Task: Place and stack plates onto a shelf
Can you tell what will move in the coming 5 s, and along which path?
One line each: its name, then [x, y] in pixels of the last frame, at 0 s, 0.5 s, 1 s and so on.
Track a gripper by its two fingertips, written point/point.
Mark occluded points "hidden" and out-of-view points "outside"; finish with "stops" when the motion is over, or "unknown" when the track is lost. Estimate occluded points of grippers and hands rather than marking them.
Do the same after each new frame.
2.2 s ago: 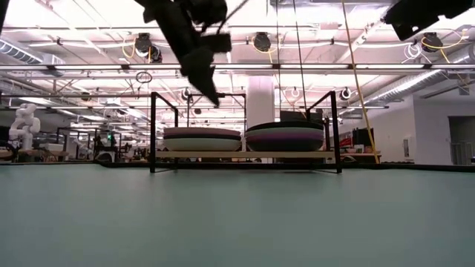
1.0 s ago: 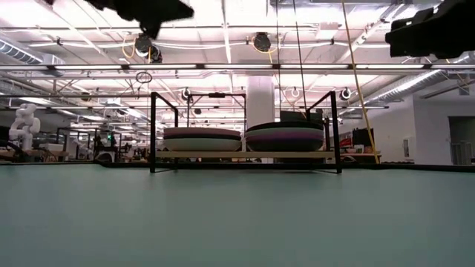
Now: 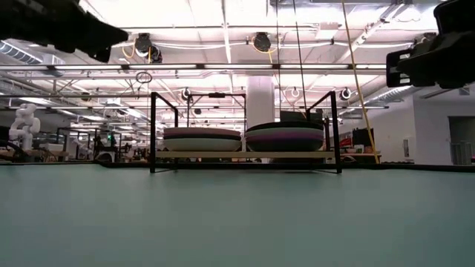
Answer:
robot's left gripper: [126, 32]/[126, 32] [111, 55]/[111, 55] [111, 63]/[111, 63] [111, 64]/[111, 64] [110, 68]/[110, 68] [109, 70]/[109, 70] [105, 60]/[105, 60] [100, 54]/[100, 54] [110, 61]/[110, 61] stops
robot's right gripper: [403, 65]/[403, 65] [394, 77]/[394, 77] [380, 83]/[380, 83] [367, 82]/[367, 82] [371, 83]/[371, 83] [370, 74]/[370, 74] [379, 76]/[379, 76] [380, 73]/[380, 73] [387, 68]/[387, 68] [373, 75]/[373, 75] [371, 83]/[371, 83]

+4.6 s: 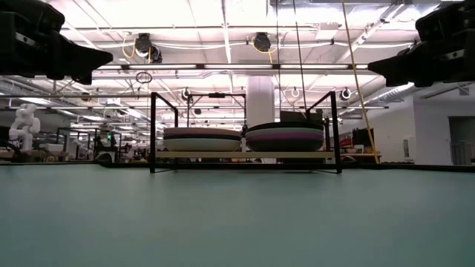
robot's right gripper: [372, 76]/[372, 76] [371, 82]/[371, 82] [375, 78]/[375, 78] [376, 79]/[376, 79] [375, 78]/[375, 78] [382, 78]/[382, 78] [381, 78]/[381, 78] [380, 74]/[380, 74] stops

